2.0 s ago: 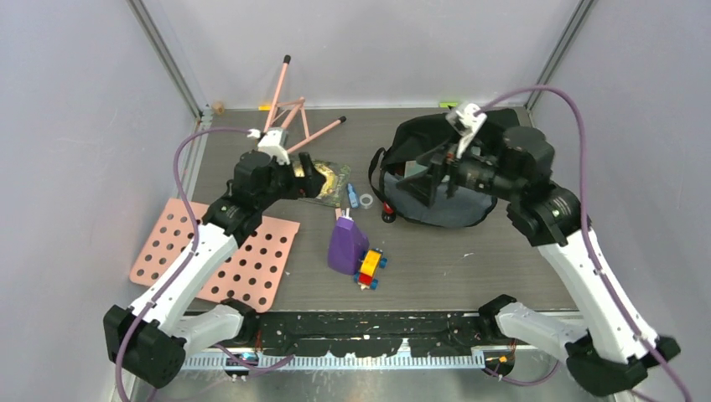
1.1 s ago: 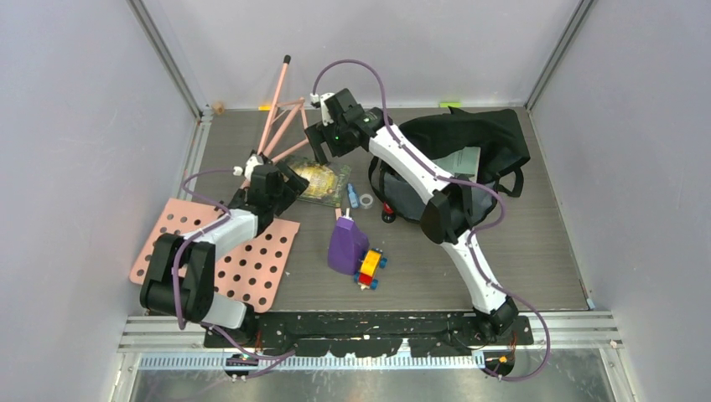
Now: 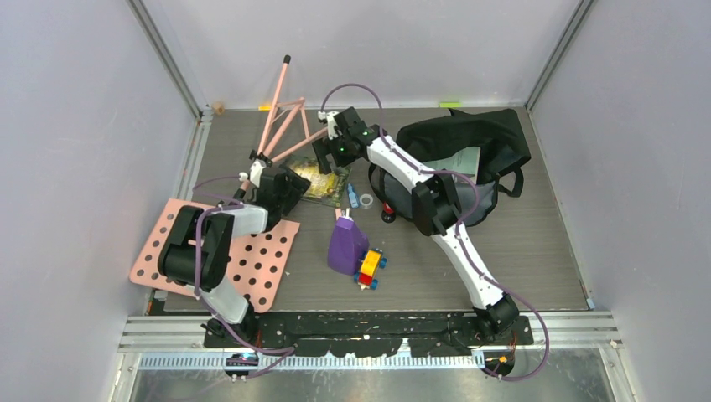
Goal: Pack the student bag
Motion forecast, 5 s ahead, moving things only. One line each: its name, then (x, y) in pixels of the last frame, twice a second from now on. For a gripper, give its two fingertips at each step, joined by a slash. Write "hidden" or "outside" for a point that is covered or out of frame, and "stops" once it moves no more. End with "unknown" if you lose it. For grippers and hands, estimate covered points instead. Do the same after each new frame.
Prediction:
robot's left gripper: (295, 198)/(308, 181) (295, 192)/(309, 175) (294, 192)/(301, 182) (290, 196)/(296, 187) (290, 198)/(295, 191) (301, 202)/(307, 195) (295, 201)/(306, 187) (300, 199)/(311, 183) (301, 195)/(312, 179) (298, 189)/(310, 174) (294, 197)/(307, 183)
robot's right gripper: (319, 174)/(341, 162) (329, 187)/(347, 178) (327, 187)/(344, 184) (319, 173)/(331, 173) (317, 168)/(326, 168) (305, 194)/(311, 193) (326, 169)/(346, 162) (329, 180)/(349, 173) (329, 184)/(346, 177) (328, 187)/(343, 182) (325, 197)/(338, 193)

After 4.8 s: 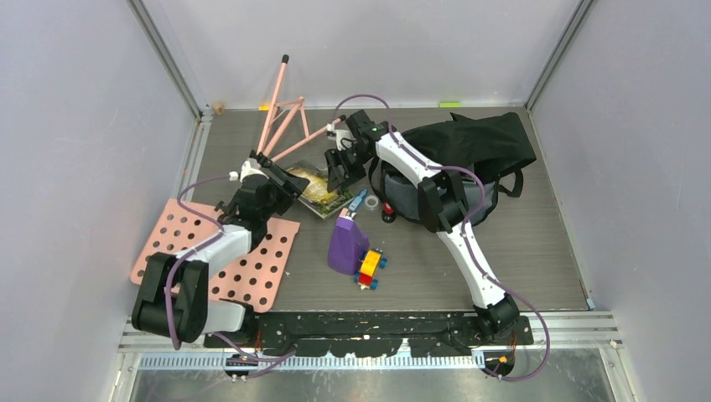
green and yellow book: (315, 189) (310, 202) (299, 211) (296, 211) (294, 209) (293, 204) (291, 183) (288, 152) (292, 140) (310, 134) (367, 162)
small pink and white stapler: (343, 217) (340, 221) (334, 225) (334, 225) (334, 225) (355, 228) stops
robot's left gripper: (296, 194)/(308, 180) (287, 209)/(301, 195) (274, 224)/(289, 207) (279, 232)/(292, 214) (282, 224)/(286, 217) (277, 213)/(278, 210) (275, 196)/(277, 194) (265, 164)/(266, 163) (271, 157)/(271, 156) (281, 144)/(282, 144) (319, 165)/(336, 175)
robot's right gripper: (327, 193)/(340, 189) (320, 205)/(331, 200) (312, 212)/(323, 208) (312, 212)/(323, 208) (312, 211)/(322, 207) (313, 199)/(328, 194) (315, 153)/(335, 149) (310, 142)/(327, 141) (307, 136)/(314, 135) (323, 121)/(324, 121) (384, 160)/(387, 157)

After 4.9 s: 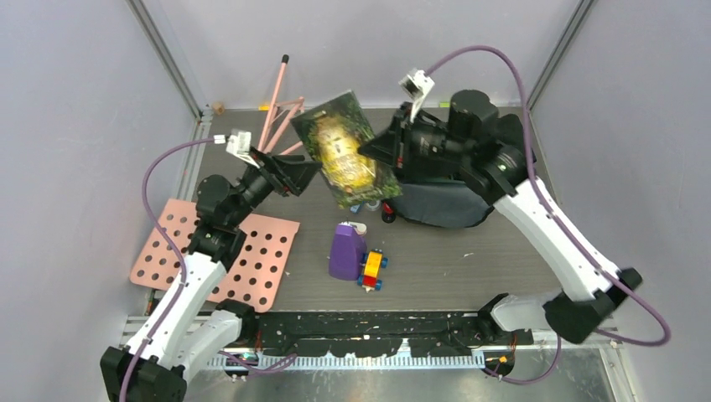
green and yellow book: (345, 152) (436, 192) (485, 217) (484, 204) (462, 181) (448, 167) (448, 166) (444, 175) (437, 176) (431, 173) (432, 171)
robot's left gripper: (305, 157)/(321, 162) (386, 180)/(400, 202) (423, 187)/(431, 213) (432, 179)/(437, 202) (427, 203)/(427, 203) (426, 204)/(426, 205) (426, 198)/(426, 199) (420, 189)/(431, 212) (376, 188)/(396, 205) (373, 193)/(390, 196) (382, 197)/(395, 198)
robot's right gripper: (359, 148)/(362, 145) (446, 194)/(450, 189) (485, 217)/(490, 213) (475, 204)/(479, 199) (451, 166)/(455, 162) (438, 156)/(441, 151) (428, 144)/(431, 140) (424, 156)/(438, 136) (428, 170)/(451, 153) (424, 177)/(449, 170) (427, 189)/(450, 185)

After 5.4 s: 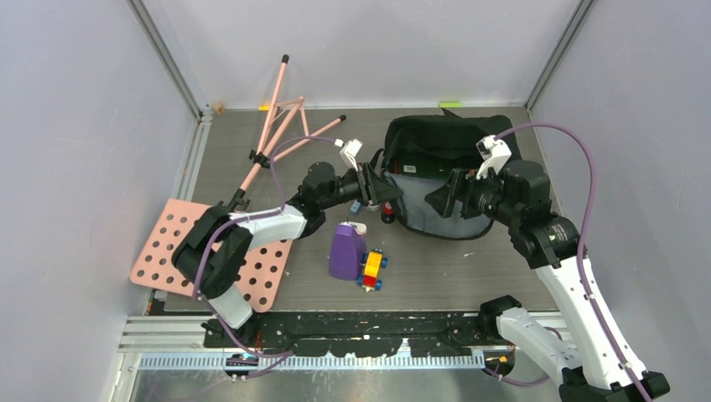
robot's left gripper: (398, 191)/(403, 192) (406, 172)/(410, 174) (411, 156)/(416, 159) (381, 180)/(394, 182) (394, 218)/(408, 220) (406, 215)/(412, 215) (419, 179)/(420, 179) (420, 164)/(421, 164) (418, 157)/(419, 156) stops
robot's right gripper: (427, 197)/(451, 193) (427, 186)/(451, 181) (438, 191)/(466, 178) (438, 186)/(466, 178) (432, 184)/(458, 180) (431, 184)/(457, 178) (433, 194)/(460, 176) (433, 197)/(460, 176) (414, 203)/(438, 178) (427, 193)/(451, 171) (441, 176)/(462, 163)

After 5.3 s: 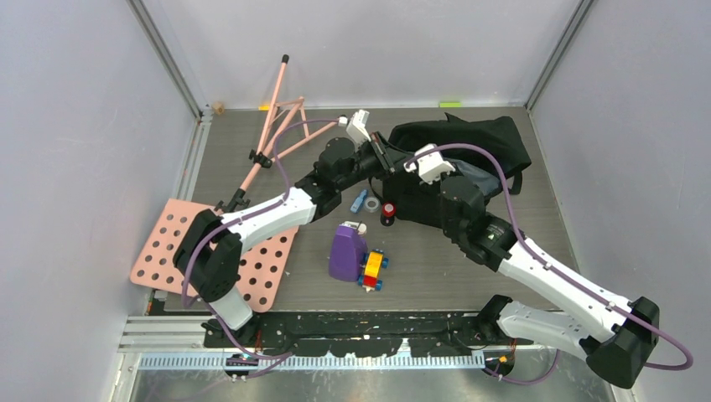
robot's left gripper: (415, 157)/(417, 156) (378, 157)/(397, 166) (375, 188)/(391, 196) (382, 195)/(390, 197) (388, 190)/(389, 190) (385, 183)/(386, 183) (387, 175)/(388, 175) (391, 167)/(391, 168) (376, 161)/(377, 161) (382, 162)/(383, 162) (384, 162)/(384, 163)
robot's right gripper: (452, 166)/(454, 165) (458, 161)/(458, 161) (460, 159)/(461, 159) (460, 159)/(461, 159) (459, 160)/(460, 160) (458, 162)/(459, 162) (458, 163)/(459, 163) (460, 164)/(461, 164) (469, 168)/(470, 168) (458, 174)/(459, 174) (447, 187)/(458, 182)

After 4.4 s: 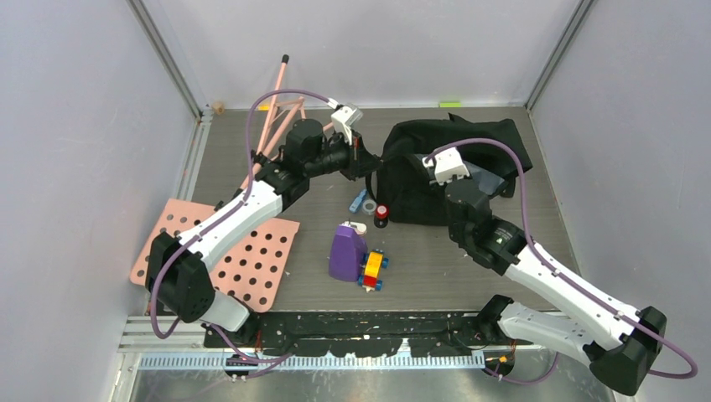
robot's left gripper: (382, 162)/(382, 163) (385, 161)/(385, 162) (379, 164)/(380, 165) (378, 165)/(378, 165) (378, 166)/(378, 166) (378, 167)/(378, 167) (380, 166)/(380, 167) (406, 159)/(406, 160) (422, 142)/(422, 142) (419, 139)/(419, 139) (419, 136)/(419, 136)
robot's right gripper: (459, 173)/(460, 173) (450, 183)/(455, 181) (448, 180)/(479, 177) (456, 168)/(490, 170) (439, 148)/(467, 162) (431, 137)/(453, 150) (433, 124)/(441, 126) (436, 114)/(438, 114) (427, 111)/(449, 114) (444, 165)/(479, 154) (452, 166)/(474, 160)

